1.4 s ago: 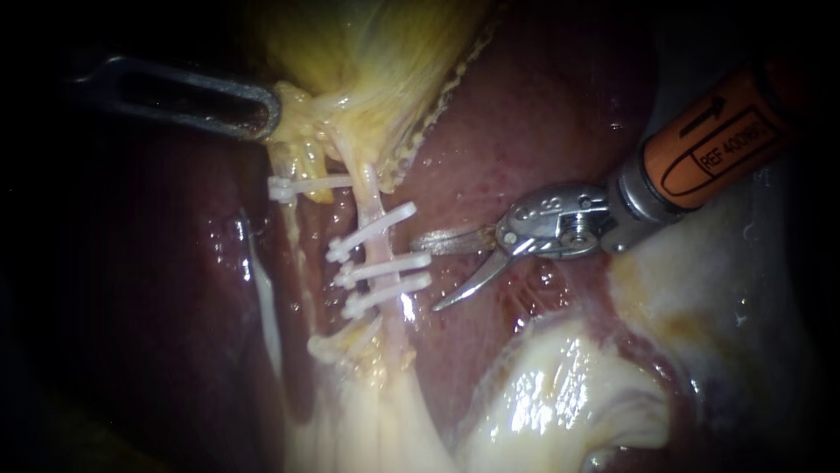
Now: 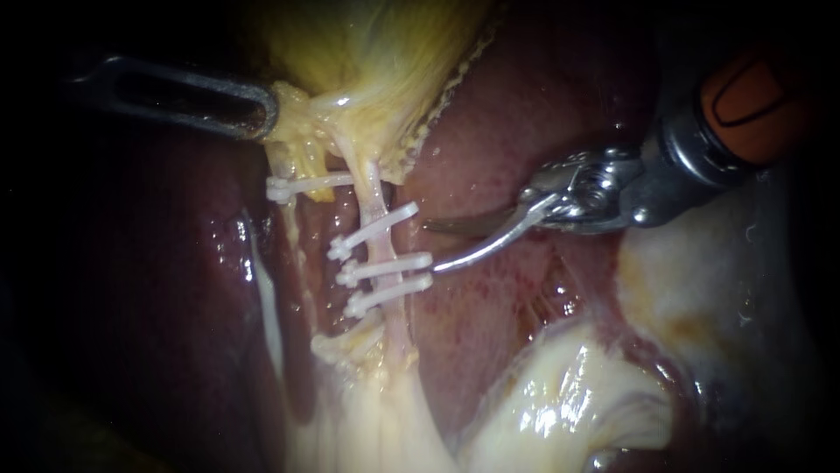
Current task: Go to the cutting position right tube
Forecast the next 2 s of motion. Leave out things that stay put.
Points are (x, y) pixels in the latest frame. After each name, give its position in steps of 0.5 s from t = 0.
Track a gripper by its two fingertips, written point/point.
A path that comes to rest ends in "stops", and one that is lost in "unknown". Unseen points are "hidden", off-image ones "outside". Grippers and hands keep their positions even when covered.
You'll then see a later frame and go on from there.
right gripper: (432, 271)/(423, 226) (379, 273)/(381, 234) (341, 279)/(351, 241) (328, 291)/(338, 246) (320, 298)/(331, 250)

